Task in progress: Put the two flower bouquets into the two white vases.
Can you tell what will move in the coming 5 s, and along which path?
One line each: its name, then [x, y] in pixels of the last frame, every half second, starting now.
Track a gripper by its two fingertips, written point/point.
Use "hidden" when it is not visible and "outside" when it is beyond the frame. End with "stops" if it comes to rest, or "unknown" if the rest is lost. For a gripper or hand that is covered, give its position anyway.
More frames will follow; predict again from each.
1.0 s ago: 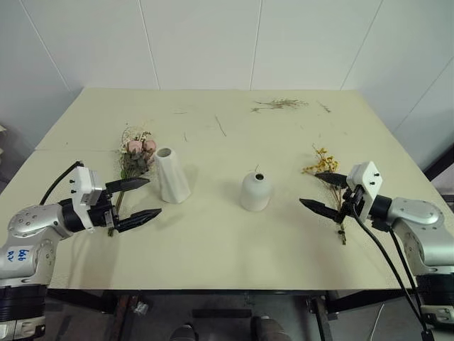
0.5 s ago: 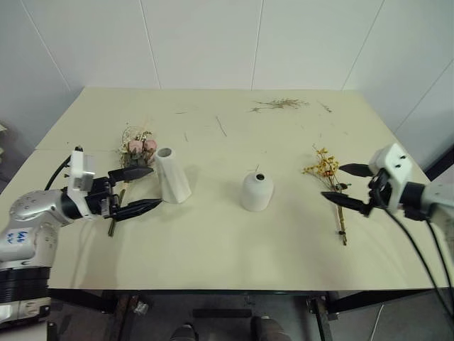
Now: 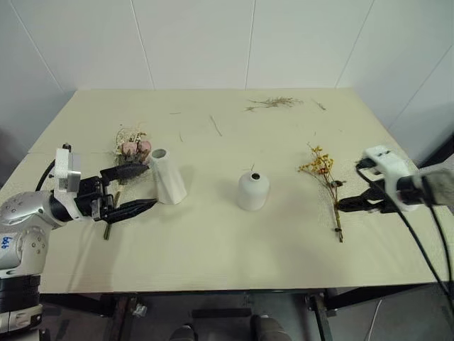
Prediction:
yellow flower bouquet: [324, 182] [323, 183] [321, 184] [304, 144] [286, 105] [273, 76] [270, 94] [265, 107] [236, 139] stops
left gripper: [150, 167]/[158, 200] [141, 177]/[153, 212] [131, 180]/[146, 217] [134, 170]/[149, 205] [137, 159]/[153, 192] [138, 151]/[155, 183] [137, 151]/[156, 180] [138, 151]/[156, 180] [136, 152]/[156, 183] [104, 154]/[124, 180] [89, 186]/[108, 195]
right gripper: [341, 202]/[335, 206] [327, 205]/[323, 207] [327, 205]/[326, 207] [302, 177]/[300, 179] [278, 149]/[275, 151] [260, 128]/[257, 130] [260, 141]/[256, 143] [256, 147]/[252, 149] [256, 157]/[245, 167] [309, 146]/[294, 172] [300, 162]/[295, 194]

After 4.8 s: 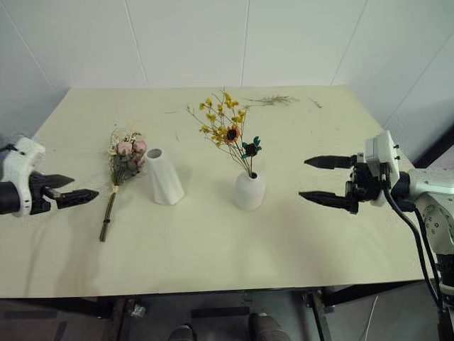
yellow flower bouquet: [233, 138] [237, 137] [239, 137] [240, 137] [241, 137] [242, 138] stops
pink rose bouquet: [122, 171] [126, 169] [130, 170] [121, 135] [78, 50] [102, 46] [115, 47] [122, 46] [135, 57] [156, 102] [174, 106]
left gripper: [75, 180]/[99, 193] [110, 193]/[123, 198] [127, 200]/[131, 200] [118, 172]/[120, 171] [107, 103]/[110, 103] [134, 98]/[138, 100] [147, 98]/[151, 100] [151, 96]/[155, 98] [160, 107]/[165, 109] [157, 124]/[170, 131] [137, 137]/[151, 157]
right gripper: [304, 162]/[298, 193] [293, 162]/[291, 195] [286, 164]/[287, 200] [283, 166]/[283, 202] [281, 163]/[279, 197] [278, 164]/[274, 197] [278, 165]/[271, 198] [278, 165]/[270, 197] [278, 165]/[269, 197] [277, 164]/[267, 195] [276, 164]/[266, 195]

